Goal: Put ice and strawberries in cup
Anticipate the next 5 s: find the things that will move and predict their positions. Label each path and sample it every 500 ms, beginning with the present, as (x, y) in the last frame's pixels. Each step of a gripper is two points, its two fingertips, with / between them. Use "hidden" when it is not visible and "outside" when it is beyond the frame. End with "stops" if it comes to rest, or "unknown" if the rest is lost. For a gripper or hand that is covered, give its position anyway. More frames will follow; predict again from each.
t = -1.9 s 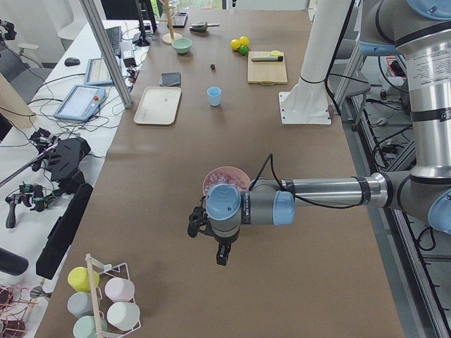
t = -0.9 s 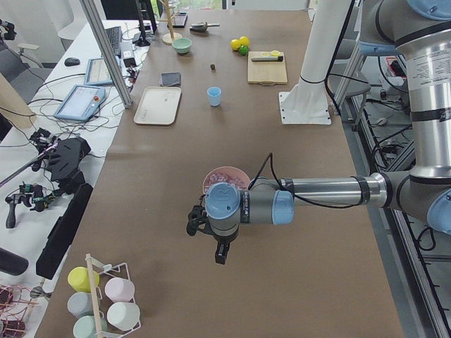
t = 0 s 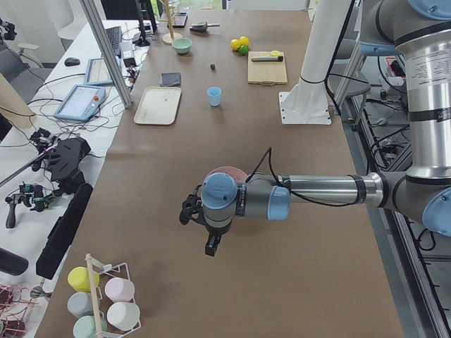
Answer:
robot's left gripper: (213, 250)/(222, 225) (202, 245)/(214, 221) (198, 233)/(212, 211) (199, 216)/(211, 195) (206, 198)/(214, 179) (218, 195)/(224, 177) (227, 199)/(233, 182) (232, 201)/(238, 184) (234, 202)/(241, 185) (237, 202)/(243, 185) (238, 202)/(245, 185)

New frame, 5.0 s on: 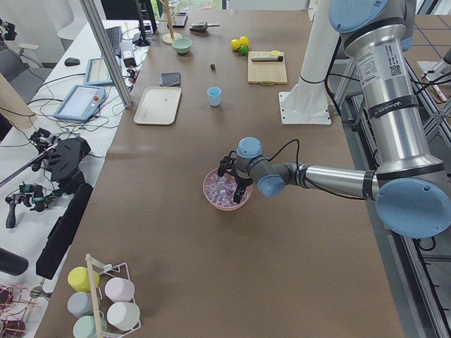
robot's left gripper: (238, 202)/(245, 185) (238, 201)/(245, 190) (239, 198)/(243, 190) (236, 195)/(241, 187) (229, 187)/(233, 179) (213, 165)/(217, 156) (207, 133)/(209, 124) (210, 111)/(211, 102) (210, 99)/(211, 92) (214, 90)/(214, 82) (216, 90)/(216, 83)

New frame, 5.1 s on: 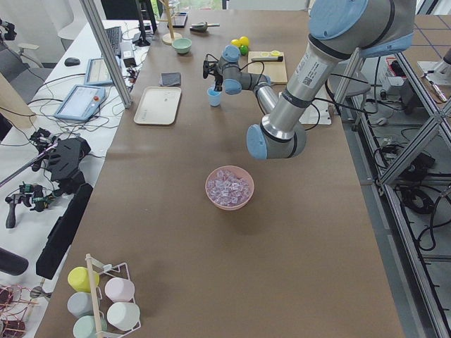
robot's left gripper: (216, 91)/(216, 84) (215, 92)/(216, 84) (214, 94)/(217, 80) (211, 100)/(214, 85) (204, 126)/(212, 113) (204, 159)/(214, 146) (212, 184)/(222, 170) (213, 191)/(221, 179) stops

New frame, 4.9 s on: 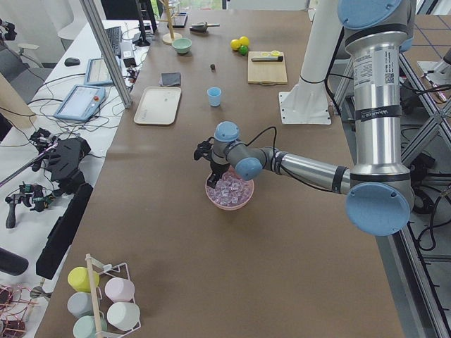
robot's left gripper: (213, 188)/(219, 179) (217, 184)/(220, 180) (218, 180)/(221, 176) (210, 162)/(212, 158) (202, 123)/(203, 119) (206, 99)/(206, 95) (209, 92)/(209, 88) (209, 88)/(208, 85) (208, 88)/(208, 84) (214, 90)/(214, 83) (214, 99)/(215, 83)

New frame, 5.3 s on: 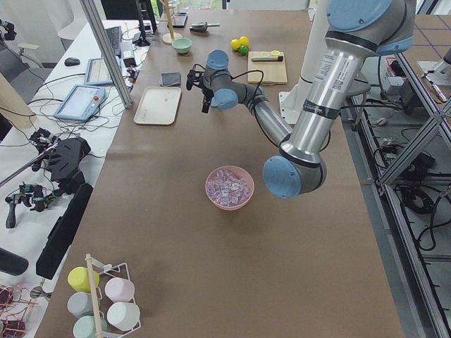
dark red strawberry: hidden hidden (213, 67) (213, 67) (213, 67) (213, 67) (213, 67) (210, 68) (208, 70) (208, 74) (211, 84)
robot's left gripper: (205, 112)/(208, 97) (188, 164)/(199, 148) (188, 205)/(201, 185) (194, 221)/(206, 201) (196, 226)/(208, 205) stops
robot's right gripper: (229, 4)/outside (226, 6)/(226, 1) (216, 17)/(217, 11) (208, 37)/(209, 31) (209, 57)/(211, 49) (212, 68)/(213, 60) (213, 71)/(213, 63) (213, 71)/(214, 68) (208, 69)/(209, 66) (209, 76)/(209, 73) (214, 88)/(215, 84)

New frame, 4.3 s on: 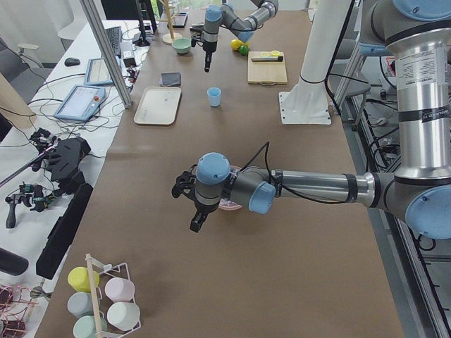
dark red strawberry: (206, 70) (210, 80) (214, 90) (214, 92) stops
robot's left gripper: (197, 227)/(209, 207) (197, 227)/(209, 206) (197, 227)/(209, 206) (200, 230)/(212, 208) (208, 238)/(219, 216) (220, 255)/(229, 230) (226, 262)/(234, 236) stops
robot's right gripper: (207, 73)/(208, 70) (212, 84)/(213, 81) (214, 90)/(215, 86) (215, 92)/(216, 83) (210, 86)/(212, 77) (200, 70)/(202, 64) (200, 44)/(199, 37) (212, 19)/(209, 13) (226, 5)/outside outside outside

